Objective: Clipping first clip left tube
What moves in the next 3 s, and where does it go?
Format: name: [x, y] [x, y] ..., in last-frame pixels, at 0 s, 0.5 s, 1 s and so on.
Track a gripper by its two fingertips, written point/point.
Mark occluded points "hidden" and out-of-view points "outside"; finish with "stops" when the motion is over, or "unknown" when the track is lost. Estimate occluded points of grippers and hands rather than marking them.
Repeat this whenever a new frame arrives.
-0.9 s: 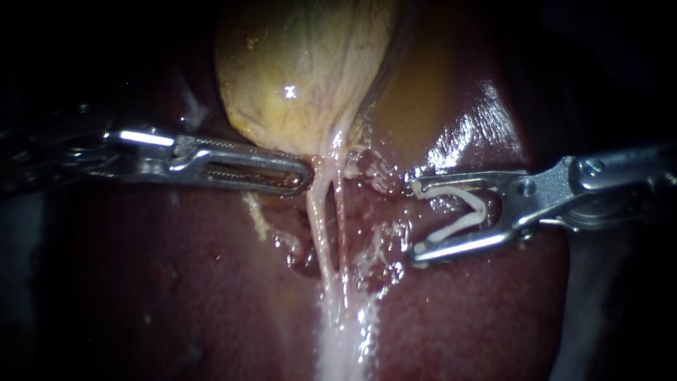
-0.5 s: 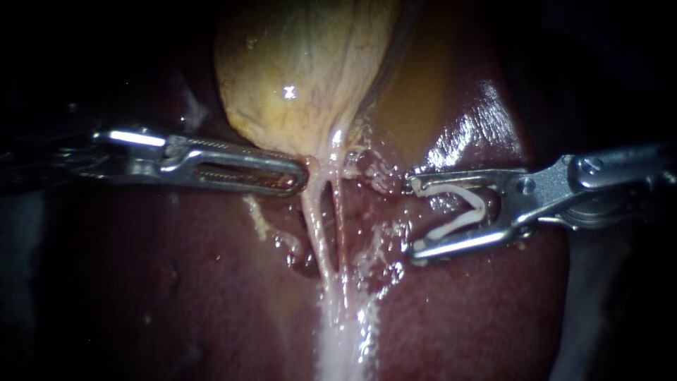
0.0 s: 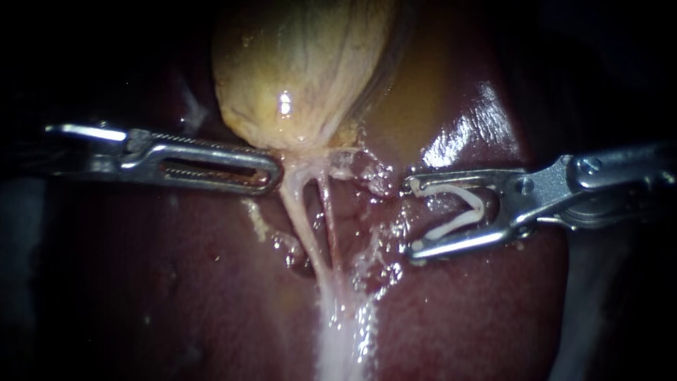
white surgical clip: [451, 211] [420, 225] [375, 234] [336, 247] [322, 278] [310, 285] [301, 277]
right gripper: [406, 184]/[408, 255] [378, 197]/[377, 270] [337, 207]/[333, 277] [301, 222]/[294, 289] [284, 258]/[281, 321] [270, 274]/[269, 315] [260, 276]/[260, 290]

